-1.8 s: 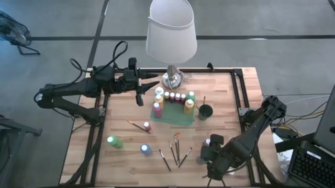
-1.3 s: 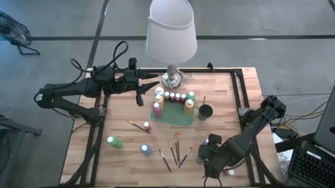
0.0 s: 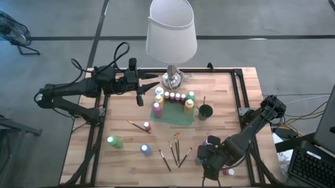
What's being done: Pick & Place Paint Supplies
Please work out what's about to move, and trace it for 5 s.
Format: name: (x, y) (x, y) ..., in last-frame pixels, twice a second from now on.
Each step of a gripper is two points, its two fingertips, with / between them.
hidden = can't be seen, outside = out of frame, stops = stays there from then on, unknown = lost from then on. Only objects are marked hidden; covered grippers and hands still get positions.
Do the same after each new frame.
gray-blue paint bottle: (200, 159) (200, 160) (200, 161) (199, 159) (192, 144) hidden hidden (187, 115) stops
robot's right gripper: (204, 163)/(205, 157) (202, 163)/(203, 155) (203, 162)/(204, 157) (203, 161)/(203, 157) (197, 145)/(197, 141) (186, 116)/(186, 112) (187, 112)/(188, 108) (187, 115)/(188, 112) (187, 117)/(188, 113) (186, 117)/(187, 108) (182, 113)/(184, 105)

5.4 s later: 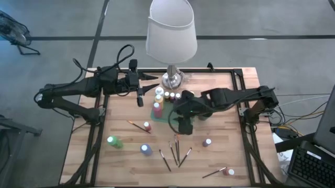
robot's left gripper: (158, 78)/(159, 84) (157, 88)/(158, 93) (163, 112)/(163, 117) (152, 102)/(152, 107) (119, 105)/(120, 109) (121, 109)/(121, 116) (127, 114)/(126, 120) (126, 115)/(126, 122) (130, 112)/(131, 118) (127, 115)/(129, 120) (128, 118)/(129, 123)
robot's right gripper: (174, 119)/(175, 112) (194, 115)/(195, 112) (199, 108)/(200, 106) (200, 110)/(200, 108) (199, 111)/(200, 110) stops

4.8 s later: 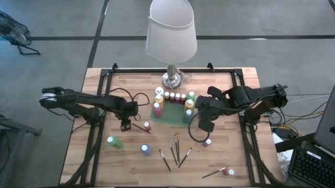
paintbrush with orange bristles: (139, 127) (139, 127) (139, 127) (139, 127) (139, 130) (140, 136) (143, 134) (145, 133) (149, 137) stops
robot's left gripper: (128, 117)/(129, 123) (127, 118)/(128, 124) (126, 120)/(127, 125) (126, 121)/(126, 122) (127, 125)/(127, 125) (126, 131)/(126, 131) (131, 124)/(131, 124) (131, 123)/(131, 123) (134, 122)/(134, 122) (135, 117)/(135, 121) (135, 120)/(135, 127)

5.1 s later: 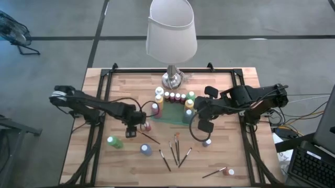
paintbrush with orange bristles: (149, 137) (149, 137) (149, 137) (149, 137) (149, 137) (149, 137) (149, 137) (148, 137) (147, 135) (148, 131) (154, 118)
robot's left gripper: (135, 121)/(135, 128) (137, 122)/(137, 129) (139, 119)/(138, 126) (136, 123)/(134, 130) (138, 125)/(135, 132) (137, 127)/(134, 133) (139, 128)/(136, 134) (137, 130)/(136, 133) (134, 130)/(134, 130) (134, 125)/(134, 125) (142, 100)/(142, 100)

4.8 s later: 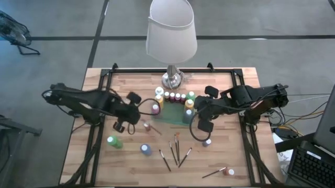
paintbrush with orange bristles: (151, 126) (159, 105) (181, 101) (195, 103) (196, 105) (196, 106) (197, 104) (197, 105) (197, 105) (205, 104) (206, 101)
robot's left gripper: (136, 115)/(136, 115) (150, 86)/(150, 86) (175, 84)/(175, 84) (191, 86)/(191, 86) (190, 89)/(190, 89) (194, 92)/(194, 92) (194, 89)/(194, 89) (194, 89)/(194, 89) (194, 93)/(194, 91) (171, 63)/(172, 70) (173, 82)/(172, 89)
robot's right gripper: (196, 112)/(197, 108) (189, 109)/(189, 106) (194, 103)/(193, 99) (196, 105)/(194, 98) (200, 101)/(199, 94) (197, 99)/(197, 92) (190, 102)/(190, 95) (192, 97)/(192, 96) (193, 97)/(193, 97) (200, 95)/(200, 94) (202, 91)/(202, 91)

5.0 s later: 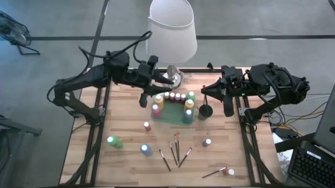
paintbrush with orange bristles: (206, 101) (206, 98) (206, 95) (205, 96) (204, 100) (204, 104) (203, 107) (204, 109) stops
robot's left gripper: (173, 82)/(172, 89) (157, 71)/(156, 78) (132, 64)/(133, 71) (139, 70)/(139, 76) (140, 71)/(140, 77) (143, 72)/(143, 78) stops
robot's right gripper: (202, 91)/(202, 91) (202, 89)/(202, 89) (203, 80)/(203, 79) (200, 83)/(200, 83) (204, 89)/(204, 88) (204, 92)/(204, 92) (204, 96)/(204, 96) (203, 104)/(203, 103) (204, 106)/(204, 106) stops

